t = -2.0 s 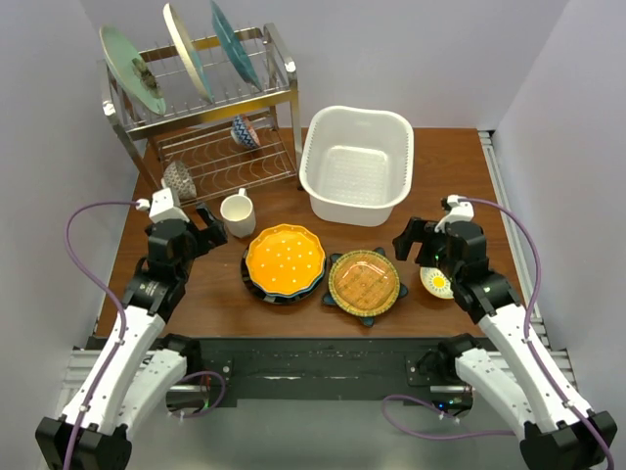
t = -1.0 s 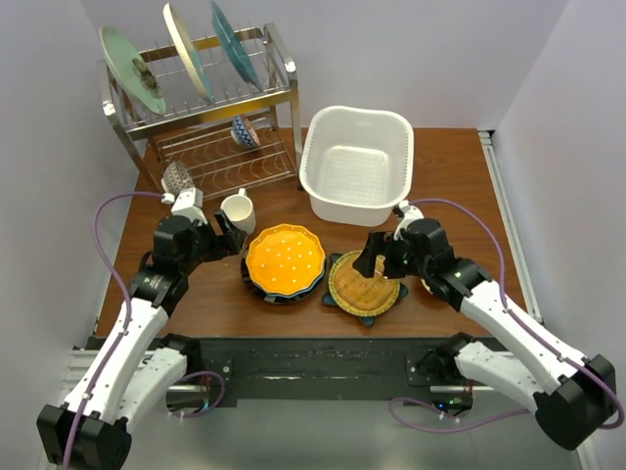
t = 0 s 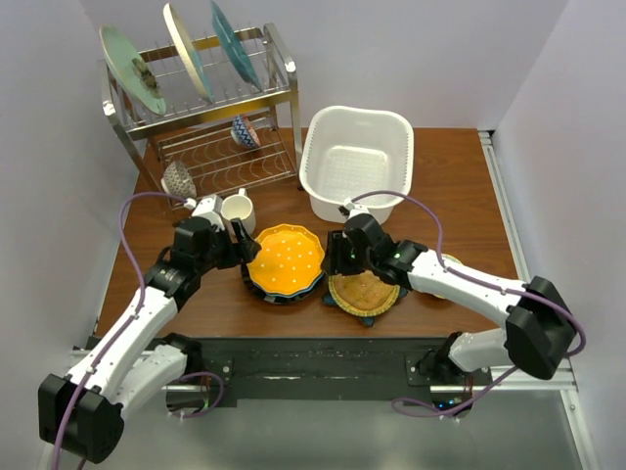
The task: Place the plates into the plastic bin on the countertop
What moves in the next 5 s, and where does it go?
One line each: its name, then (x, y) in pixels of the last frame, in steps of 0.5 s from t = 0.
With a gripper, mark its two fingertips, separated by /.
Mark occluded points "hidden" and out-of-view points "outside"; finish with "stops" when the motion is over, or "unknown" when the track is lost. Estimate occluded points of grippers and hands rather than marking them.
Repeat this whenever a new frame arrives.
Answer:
orange polka-dot plate: (285, 259) (287, 259) (289, 259) (292, 260) (295, 260) (294, 260) (292, 260) (292, 261) (296, 261) (296, 262) (297, 275)
robot's left gripper: (235, 250)/(259, 246) (232, 253)/(257, 249) (232, 254)/(257, 249) (235, 258)/(259, 254) (250, 265)/(271, 264) (255, 266)/(274, 265) (257, 266)/(275, 265) (258, 266)/(276, 265) (261, 266)/(279, 266) (261, 267)/(279, 266) (253, 265)/(277, 264)
robot's right gripper: (322, 266)/(336, 264) (319, 261)/(326, 261) (319, 259)/(320, 259) (330, 253)/(330, 253) (335, 253)/(335, 253) (330, 256)/(341, 255) (320, 259)/(335, 258) (318, 263)/(326, 263) (326, 264)/(329, 264) (323, 263)/(327, 263) (328, 264)/(332, 264)

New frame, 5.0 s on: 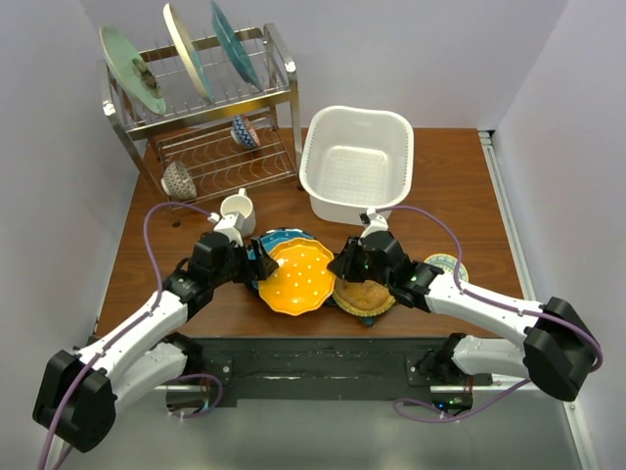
orange polka-dot plate: (297, 276) (302, 276) (307, 272) (314, 267) (315, 267) (314, 254) (316, 241) (322, 226) (332, 207) (344, 185) (350, 175)
robot's left gripper: (252, 265)/(276, 264) (245, 258)/(273, 258) (243, 250)/(272, 250) (241, 250)/(271, 250) (241, 250)/(270, 251) (241, 254)/(270, 254) stops
robot's right gripper: (329, 265)/(333, 265) (336, 267)/(338, 267) (341, 264)/(344, 264) (348, 259)/(350, 259) (349, 259)/(352, 259) (349, 245)/(351, 246) (351, 230)/(354, 230) (358, 218)/(361, 219) (370, 198)/(372, 198) (380, 183)/(382, 184) (381, 172)/(383, 173)

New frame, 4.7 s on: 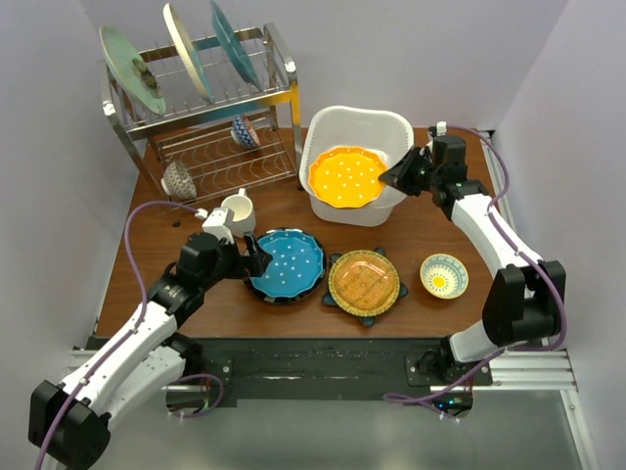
orange polka-dot plate: (348, 177) (351, 173) (354, 169) (356, 161) (346, 175) (345, 177) (345, 179) (346, 180) (347, 184) stops
robot's right gripper: (381, 177)/(383, 179) (381, 166)/(383, 167) (385, 164)/(386, 165) (387, 161)/(389, 162) (375, 170)/(377, 171) (372, 170)/(375, 171) (373, 175)/(376, 176) (374, 175)/(376, 175) (366, 183)/(380, 185) (358, 168)/(378, 172) (360, 135)/(381, 141)

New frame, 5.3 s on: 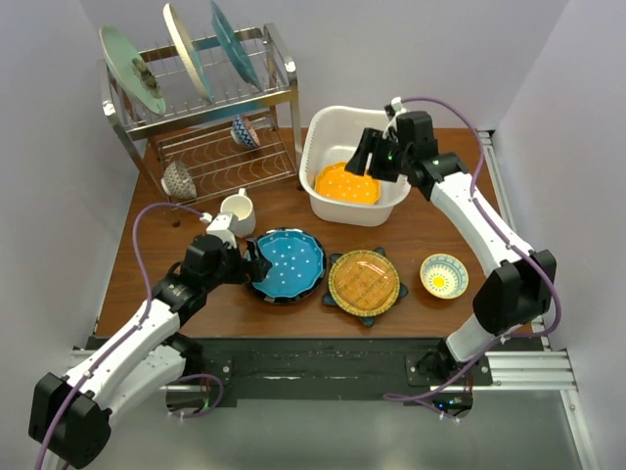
blue polka-dot plate: (286, 263) (286, 263) (287, 263) (289, 263) (293, 261) (294, 261) (296, 262) (299, 262) (300, 262) (305, 263) (310, 266)
robot's left gripper: (240, 263)/(270, 264) (241, 267)/(270, 265) (243, 271)/(271, 268) (250, 271)/(271, 268) (257, 273)/(263, 272) (258, 273)/(264, 272) (261, 271)/(266, 270) (264, 272)/(269, 271) (263, 273)/(275, 272) (254, 272)/(279, 271) (250, 265)/(276, 264)
robot's right gripper: (348, 167)/(367, 170) (344, 199)/(358, 201) (330, 230)/(342, 230) (331, 245)/(344, 245) (326, 247)/(339, 248) (324, 256)/(337, 256) (321, 259)/(333, 260) (322, 260)/(330, 261) (326, 256)/(329, 257) (331, 257)/(335, 257) (335, 258)/(339, 259)

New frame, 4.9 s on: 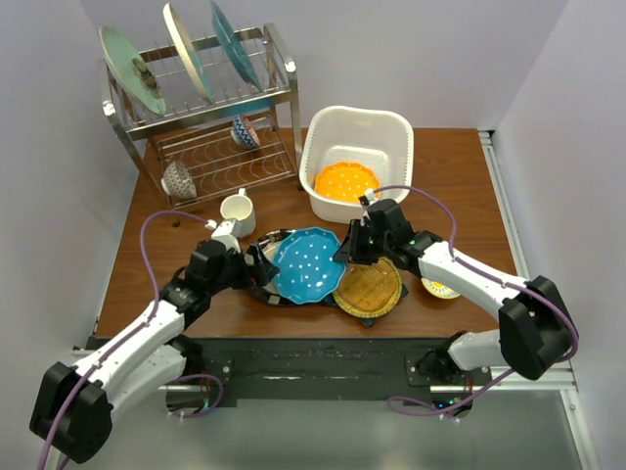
blue polka-dot plate: (309, 265) (316, 267) (319, 271) (319, 269) (319, 263) (318, 258) (316, 240) (319, 214) (331, 193) (331, 179) (347, 165)
robot's left gripper: (251, 270)/(277, 269) (248, 248)/(276, 247) (251, 256)/(278, 254) (247, 257)/(275, 255) (244, 258)/(273, 256) (242, 260)/(271, 257) (242, 262)/(271, 258) (245, 263)/(274, 259) (249, 265)/(276, 262) (252, 265)/(279, 263) (255, 267)/(282, 266)
robot's right gripper: (335, 258)/(339, 259) (342, 258)/(346, 258) (345, 260)/(349, 260) (348, 260)/(352, 260) (350, 262)/(353, 262) (346, 248)/(350, 247) (343, 225)/(347, 225) (345, 199)/(350, 199) (359, 180)/(363, 181) (360, 169)/(364, 170) (378, 157)/(381, 159)

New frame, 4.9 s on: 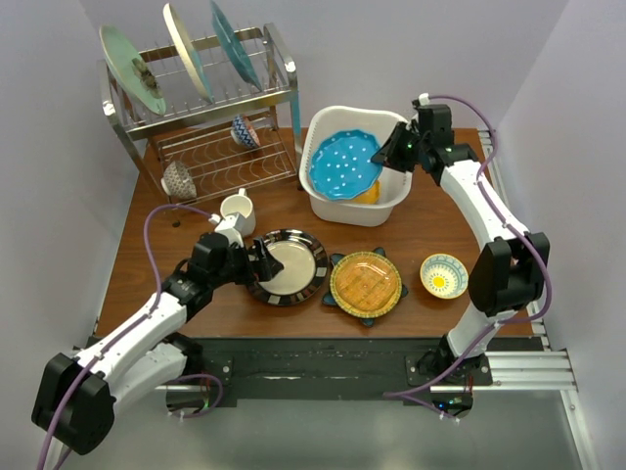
blue polka-dot plate: (346, 164) (350, 168) (352, 171) (352, 173) (350, 175) (349, 176) (348, 177) (348, 180) stops
robot's right gripper: (374, 158)/(378, 160) (378, 165)/(382, 167) (378, 165)/(381, 167) (378, 169)/(381, 171) (372, 170)/(376, 172) (373, 171)/(377, 173) (370, 171)/(378, 174) (366, 174)/(380, 179) (360, 181)/(379, 186) (358, 177)/(380, 183) (364, 163)/(388, 169)

